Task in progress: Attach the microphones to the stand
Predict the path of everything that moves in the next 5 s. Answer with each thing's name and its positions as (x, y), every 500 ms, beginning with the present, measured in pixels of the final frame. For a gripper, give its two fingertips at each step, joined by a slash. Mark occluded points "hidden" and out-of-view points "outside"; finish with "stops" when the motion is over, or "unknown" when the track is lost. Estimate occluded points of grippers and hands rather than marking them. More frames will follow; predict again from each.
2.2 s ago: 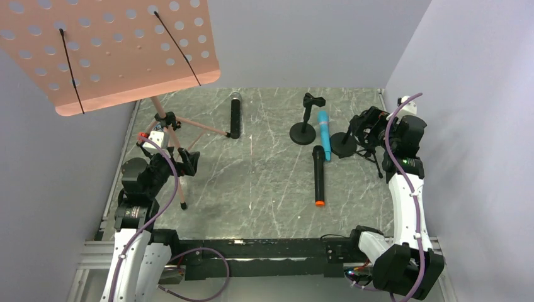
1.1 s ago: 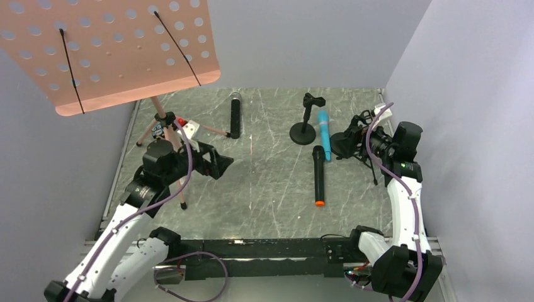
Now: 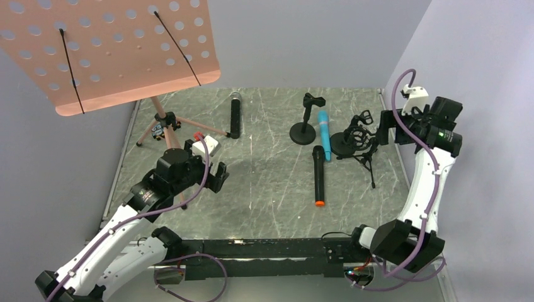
black tripod stand with shock mount: (360, 150) (360, 150) (360, 150) (360, 150) (360, 150) (360, 150) (358, 134) (311, 153) (294, 158) (283, 161) (272, 164)
robot's left gripper: (207, 158)/(228, 173) (201, 156)/(223, 171) (200, 155)/(222, 170) (200, 155)/(222, 170) (200, 155)/(222, 170) (200, 155)/(222, 170) (199, 155)/(222, 170) (195, 155)/(219, 169) (183, 152)/(209, 163) stops
robot's right gripper: (377, 134)/(403, 130) (374, 156)/(395, 151) (370, 150)/(388, 143) (369, 147)/(384, 140) (369, 145)/(376, 141) (370, 144)/(374, 142) (371, 125)/(374, 122) (316, 145)/(318, 141) (276, 146)/(277, 142) (272, 151)/(273, 147) (276, 166)/(281, 148)

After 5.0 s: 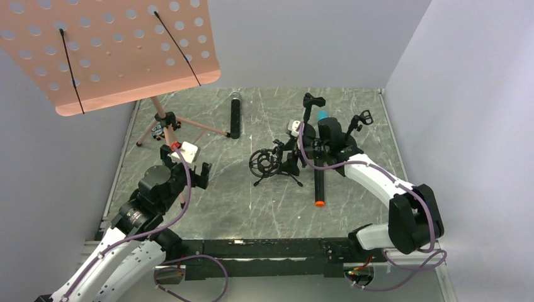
black microphone with silver head: (235, 115) (235, 115) (235, 115) (235, 115) (235, 115) (235, 115) (235, 115) (236, 115) (257, 93) (277, 80) (298, 84)
robot's left gripper: (184, 152)/(210, 164) (192, 153)/(216, 165) (214, 153)/(237, 157) (225, 128)/(248, 131) (226, 116)/(247, 119) (226, 122)/(243, 124) (229, 124)/(241, 125) (233, 123)/(240, 124) (245, 92)/(253, 94) (271, 91)/(278, 93) (291, 96)/(298, 100)
robot's right gripper: (277, 167)/(282, 149) (308, 167)/(317, 150) (315, 168)/(324, 152) (317, 168)/(326, 149) (318, 168)/(327, 148) (319, 169)/(328, 149) (320, 169)/(330, 149) (321, 169)/(331, 148) (321, 170)/(331, 149) (322, 169)/(331, 149) (325, 167)/(335, 147)

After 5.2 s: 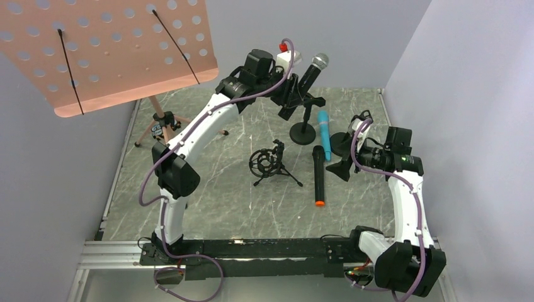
black microphone with silver head: (304, 85) (291, 92) (285, 108) (293, 116) (300, 120) (302, 122) (293, 123) (271, 129) (260, 137) (263, 140) (266, 142)
robot's left gripper: (296, 98)/(302, 102) (284, 107)/(290, 113) (277, 125)/(283, 132) (286, 130)/(292, 137) (296, 134)/(301, 141) (296, 136)/(301, 143) (236, 135)/(255, 156) (206, 156)/(228, 174) (206, 162)/(227, 180) (205, 161)/(227, 178) (220, 170)/(239, 183)
robot's right gripper: (327, 167)/(337, 147) (332, 150)/(342, 127) (303, 132)/(305, 110) (301, 112)/(300, 97) (297, 115)/(295, 104) (296, 113)/(295, 107) (287, 117)/(286, 108) (247, 133)/(247, 122) (246, 135)/(246, 124) (251, 136)/(251, 126) (255, 138)/(254, 127)

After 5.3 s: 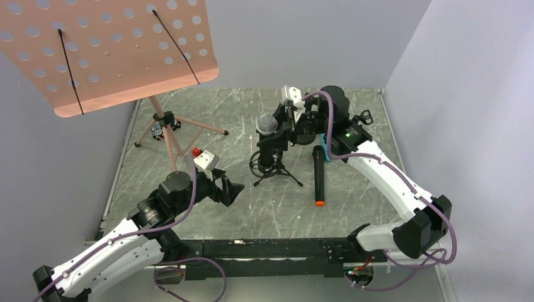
black microphone with silver head: (267, 143) (268, 154) (270, 162) stops
robot's left gripper: (225, 172)/(243, 185) (226, 170)/(244, 183) (226, 170)/(244, 183) (225, 169)/(243, 183) (229, 170)/(247, 186) (248, 157)/(262, 179) (258, 148)/(272, 170) (242, 161)/(258, 179) (243, 168)/(256, 178) (250, 169)/(256, 171) (254, 172)/(257, 170)
robot's right gripper: (257, 143)/(256, 131) (258, 156)/(258, 146) (261, 167)/(260, 156) (263, 168)/(262, 148) (284, 159)/(282, 134) (307, 166)/(308, 142) stops

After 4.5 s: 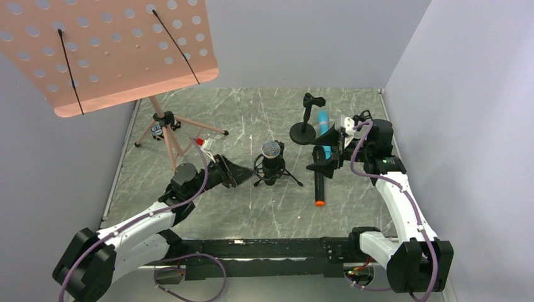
black tripod stand with shock mount: (275, 166) (275, 166) (275, 166) (275, 166) (275, 166) (275, 166) (275, 163) (276, 159) (266, 139) (256, 118) (250, 105)
black microphone with silver head: (270, 162) (270, 162) (271, 162) (271, 162) (272, 163) (272, 163) (272, 158) (272, 154) (261, 132) (250, 111) (244, 97)
black round-base microphone stand with clip: (306, 122) (306, 122) (306, 122) (306, 122) (306, 122) (306, 122) (306, 122) (306, 122) (302, 119) (299, 115) (297, 115)
robot's left gripper: (250, 170)/(256, 171) (254, 172)/(258, 170) (257, 171)/(259, 170) (261, 177)/(264, 176) (258, 178)/(261, 177) (227, 173)/(239, 177) (218, 178)/(232, 182) (216, 178)/(231, 183) (214, 173)/(230, 177) (212, 171)/(228, 174) (211, 171)/(228, 174)
robot's right gripper: (307, 166)/(311, 143) (307, 166)/(311, 143) (307, 166)/(311, 143) (307, 166)/(311, 143) (305, 166)/(309, 143) (289, 171)/(289, 150) (276, 157)/(277, 143) (274, 151)/(274, 147) (257, 119)/(259, 115) (255, 99)/(257, 96) (255, 103)/(258, 98)

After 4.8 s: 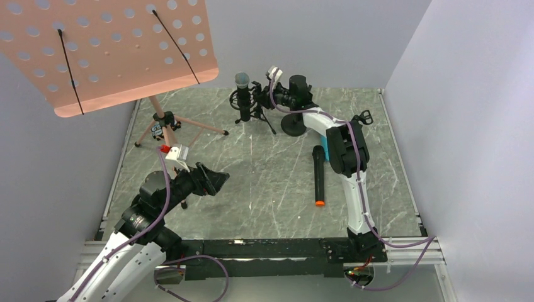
black round-base microphone stand with clip: (296, 113) (300, 116) (301, 118) (301, 118) (301, 118) (301, 118) (301, 118) (301, 118) (301, 118) (296, 123) (280, 140)
robot's right gripper: (255, 99)/(257, 96) (254, 112)/(262, 102) (257, 121)/(267, 106) (263, 140)/(269, 122) (299, 162)/(300, 140) (339, 144)/(358, 137) (333, 135)/(348, 122) (320, 109)/(331, 90) (305, 106)/(314, 89) (307, 101)/(308, 98) (297, 109)/(298, 105)

